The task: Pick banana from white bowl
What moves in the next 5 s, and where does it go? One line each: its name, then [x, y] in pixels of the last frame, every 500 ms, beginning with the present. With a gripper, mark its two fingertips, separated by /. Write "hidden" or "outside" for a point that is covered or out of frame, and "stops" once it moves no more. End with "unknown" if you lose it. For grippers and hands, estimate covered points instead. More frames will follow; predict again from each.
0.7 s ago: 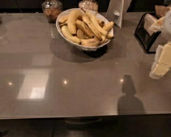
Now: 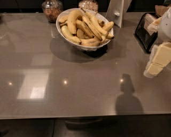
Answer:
robot gripper with cream fingers: [149, 76]/[147, 73] [127, 67]/[125, 64] [104, 58]/[102, 55] [89, 52]/[88, 49] [85, 47]/[85, 44] [80, 41]/[82, 38] [77, 36]/[83, 30] [77, 33]/[87, 23] [79, 32]/[90, 21] [82, 31]/[93, 22] [86, 29]/[94, 22]

